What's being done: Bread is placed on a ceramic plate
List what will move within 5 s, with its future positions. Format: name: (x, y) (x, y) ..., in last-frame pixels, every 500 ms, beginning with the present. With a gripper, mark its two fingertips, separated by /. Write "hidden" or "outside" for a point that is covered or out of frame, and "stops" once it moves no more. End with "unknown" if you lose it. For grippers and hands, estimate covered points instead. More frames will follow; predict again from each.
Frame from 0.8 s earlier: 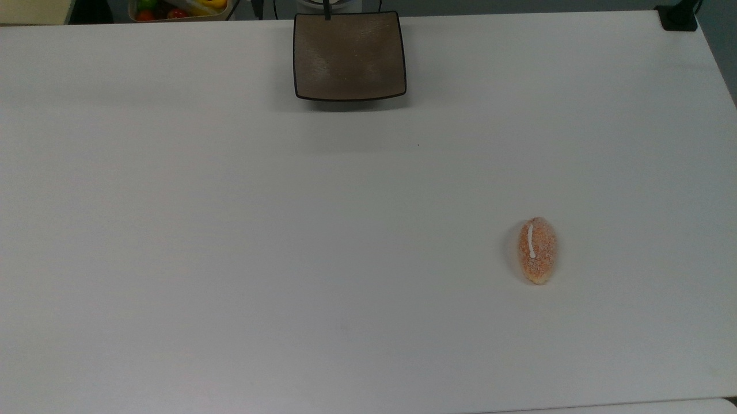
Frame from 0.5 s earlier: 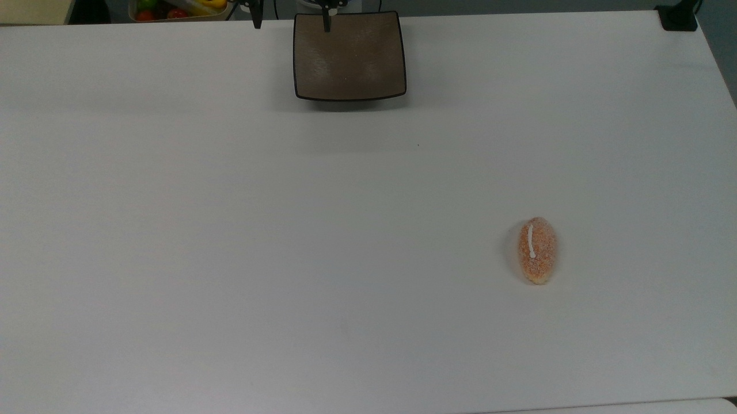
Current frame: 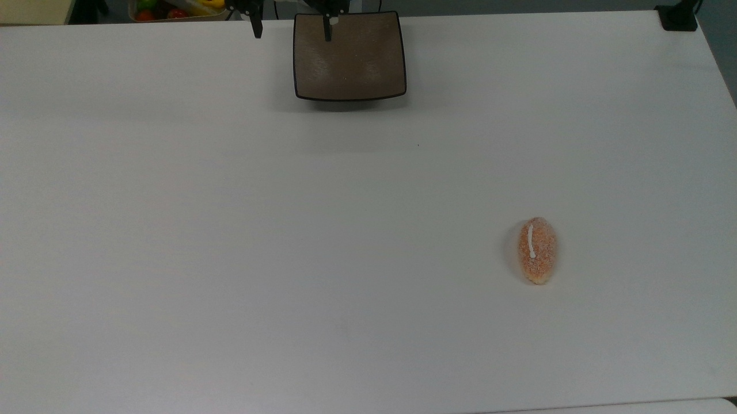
sesame bread roll: (538, 251) (538, 251) (538, 251) (538, 251) (538, 251) (538, 251) (536, 252) (536, 255) (506, 212) (446, 108) (393, 53)
black two-finger gripper: (258, 38)/(328, 40) (317, 95)/(386, 93) (408, 157)/(476, 159) (474, 189)/(538, 193) (500, 220)/(563, 224) (505, 237)/(565, 240) (513, 247)/(557, 249) (521, 248)/(550, 250) (491, 206)/(520, 205) (431, 101)/(460, 94) (378, 48)/(404, 37)

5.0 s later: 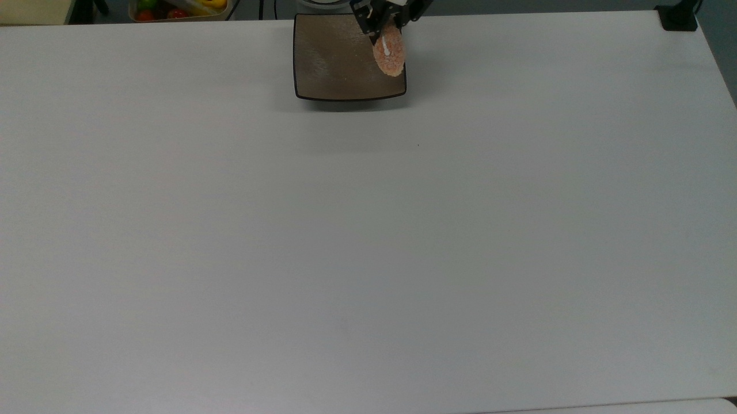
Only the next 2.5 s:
sesame bread roll: (389, 49) (370, 53) (350, 57) stops
black two-finger gripper: (374, 45)/(400, 33) (354, 50)/(385, 39) (340, 57)/(384, 45) (340, 60)/(394, 50) (322, 59)/(388, 63) (282, 58)/(349, 68)

